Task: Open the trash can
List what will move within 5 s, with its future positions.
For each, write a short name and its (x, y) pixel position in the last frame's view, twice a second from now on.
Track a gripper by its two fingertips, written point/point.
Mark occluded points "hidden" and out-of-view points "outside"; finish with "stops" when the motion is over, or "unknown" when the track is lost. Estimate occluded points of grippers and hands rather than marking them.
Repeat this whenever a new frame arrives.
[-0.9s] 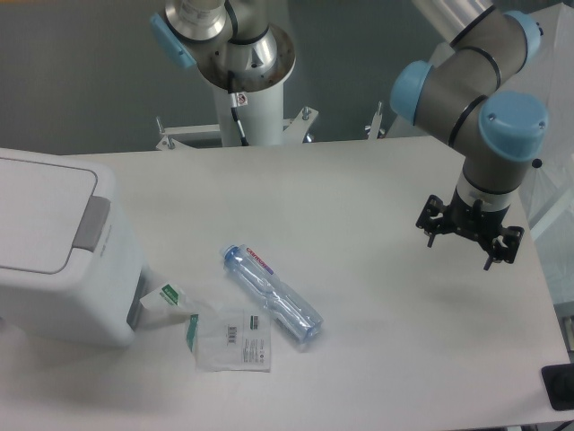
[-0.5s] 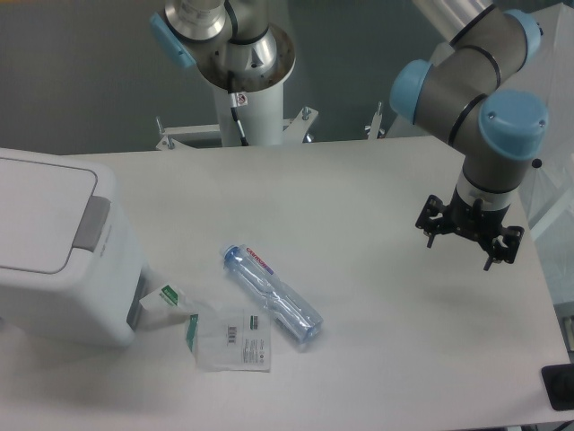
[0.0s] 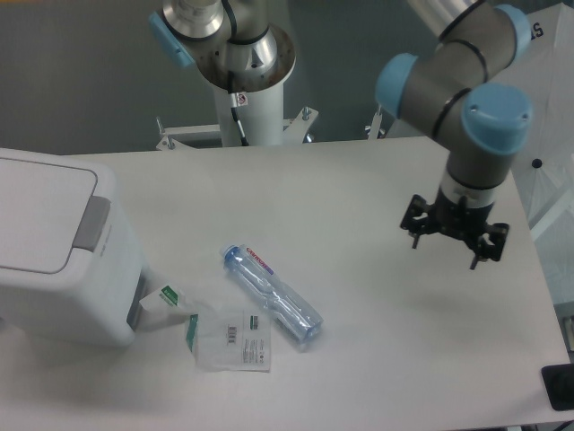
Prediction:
gripper: (482, 258)/(427, 240) (415, 268)/(357, 252) (309, 306)/(246, 286) (236, 286)/(168, 266) (178, 255)/(110, 234) (166, 247)/(101, 225) (159, 252)/(96, 230) (158, 253)/(95, 231) (162, 254)/(97, 232) (164, 254)/(100, 233) (167, 256)/(103, 235)

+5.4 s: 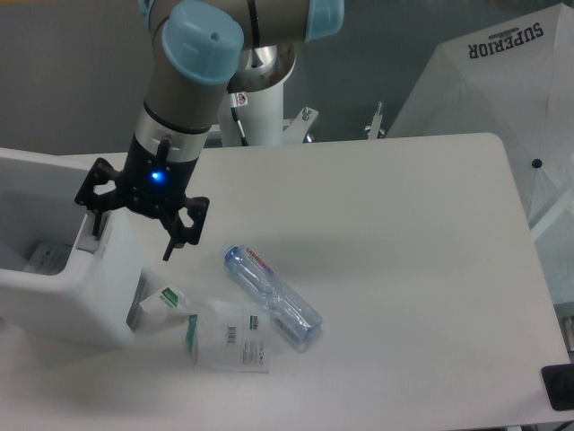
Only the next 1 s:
gripper: (167, 258)/(104, 237) (181, 259)/(115, 238) (285, 259)/(219, 240)

